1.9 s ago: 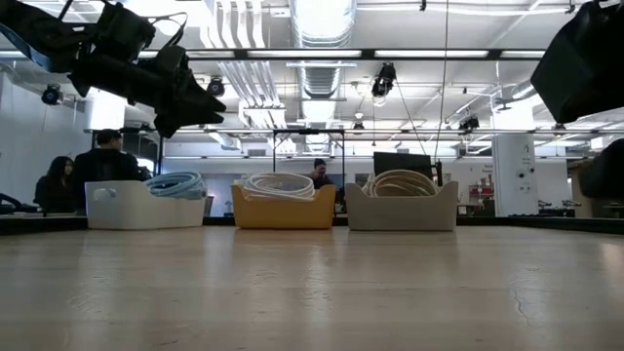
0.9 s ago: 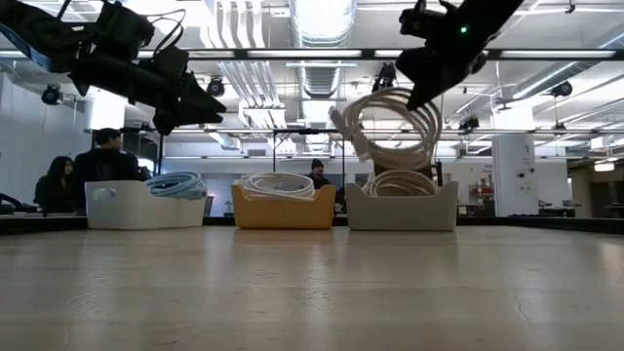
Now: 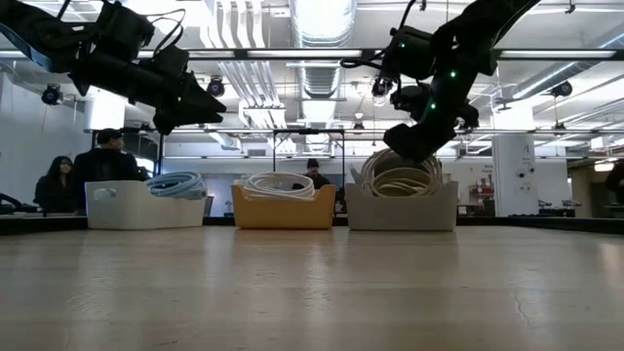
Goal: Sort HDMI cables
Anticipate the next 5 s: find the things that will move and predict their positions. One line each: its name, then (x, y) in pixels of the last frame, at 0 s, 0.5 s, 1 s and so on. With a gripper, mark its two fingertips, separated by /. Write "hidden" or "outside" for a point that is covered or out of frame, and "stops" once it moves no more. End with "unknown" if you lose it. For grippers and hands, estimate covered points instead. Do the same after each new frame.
robot's left gripper: (220, 117)/(224, 109) (220, 117)/(224, 109) (218, 110)/(222, 103) (203, 89)/(204, 86) (186, 93)/(186, 93) (179, 85)/(179, 85) (177, 91)/(177, 91) (181, 90)/(181, 90) (170, 77)/(170, 77) (160, 119)/(160, 119) (155, 131)/(155, 131)
robot's right gripper: (415, 163)/(419, 160) (414, 133)/(423, 129) (418, 97)/(426, 95) (418, 63)/(418, 66) (456, 71)/(455, 73) (471, 79)/(470, 81) (490, 74)/(488, 76) (492, 73)/(490, 75) (493, 86)/(491, 88) stops

